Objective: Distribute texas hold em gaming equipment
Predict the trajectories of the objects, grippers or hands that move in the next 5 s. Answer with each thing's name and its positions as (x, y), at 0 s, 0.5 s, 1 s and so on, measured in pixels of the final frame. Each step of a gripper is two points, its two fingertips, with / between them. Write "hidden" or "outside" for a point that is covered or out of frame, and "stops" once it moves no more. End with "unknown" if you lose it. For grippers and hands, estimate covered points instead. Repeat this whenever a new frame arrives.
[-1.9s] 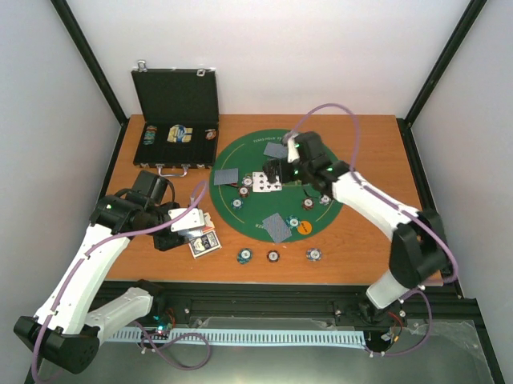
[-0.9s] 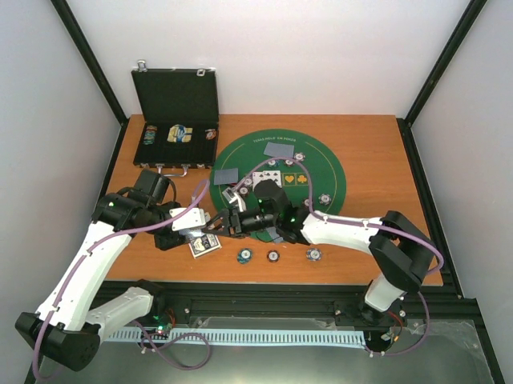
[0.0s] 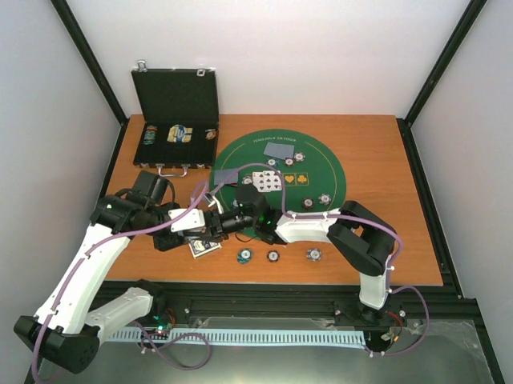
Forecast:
black-suit playing card: (190, 228) (192, 227) (201, 222) (214, 214) hidden (271, 174) (274, 176) stops
robot's right gripper: (184, 233)/(190, 236) (196, 229)/(199, 230) (202, 227)/(202, 227) (228, 211)/(228, 211) (279, 168)/(280, 168) (286, 181)/(286, 181) (284, 178)/(285, 177) (287, 191)/(288, 186) (284, 198)/(290, 184) (283, 201)/(290, 188) (280, 188)/(287, 177)

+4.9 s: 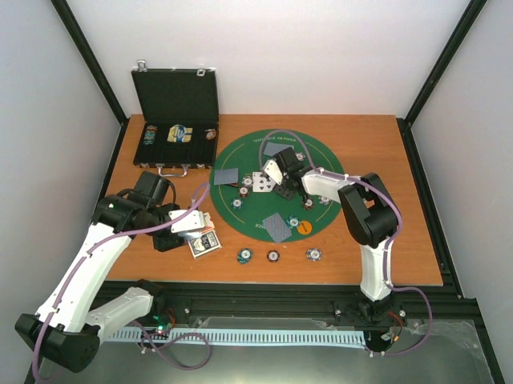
robot's right gripper: (281, 190)/(288, 178) (278, 187)/(291, 172) (253, 170)/(269, 165) (217, 219)/(228, 219) (205, 229)/(212, 230) (192, 238)/(200, 240) (185, 237)/(190, 240) (190, 234)/(194, 237) (198, 230)/(202, 233) (189, 229)/(193, 233) (197, 228)/(200, 231)

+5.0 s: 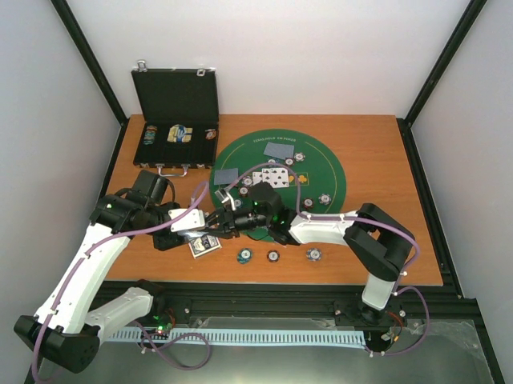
blue-backed playing card: (192, 227) (200, 223) (245, 198) (293, 176) (302, 174) (301, 178) stops
robot's right gripper: (197, 228)/(200, 231) (203, 226)/(204, 226) (238, 207)/(238, 207) (305, 175)/(305, 175) (302, 174)/(303, 174) (304, 180)/(306, 182) (308, 175)/(320, 184) (247, 192)/(263, 197) (215, 211)/(228, 216) (201, 222)/(212, 228) (194, 228)/(203, 233)

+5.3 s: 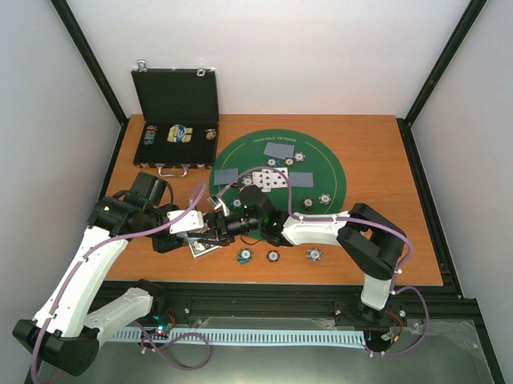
blue-backed deck of cards: (188, 230) (188, 231) (188, 231) (188, 231) (186, 231) (182, 232) (172, 237) (169, 240) stops
blue-backed playing card: (188, 230) (189, 230) (195, 228) (205, 224) (227, 211) (292, 169) (303, 175) (303, 180) stops
robot's left gripper: (184, 223)/(187, 244) (184, 223)/(187, 244) (184, 224)/(187, 245) (182, 224)/(186, 245) (181, 225)/(185, 245) (171, 228)/(176, 246) (160, 234)/(166, 250) (163, 235)/(169, 250) (163, 232)/(172, 255) (159, 208)/(172, 232) (164, 193)/(190, 202)
robot's right gripper: (188, 234)/(197, 240) (183, 232)/(191, 238) (189, 230)/(195, 235) (199, 228)/(200, 228) (222, 217)/(222, 217) (301, 160)/(301, 160) (304, 173)/(304, 173) (305, 177)/(315, 185) (305, 165)/(319, 174) (311, 163)/(334, 173) (351, 183)/(380, 194)

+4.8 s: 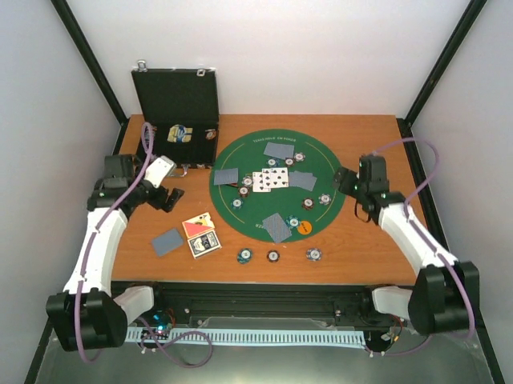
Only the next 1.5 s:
robot's left gripper: (158, 176)/(183, 193) (161, 183)/(187, 187) (154, 185)/(182, 185) (149, 175)/(177, 174)
robot's right gripper: (336, 174)/(363, 186) (366, 181)/(394, 194) (370, 187)/(399, 199) (351, 184)/(381, 188)

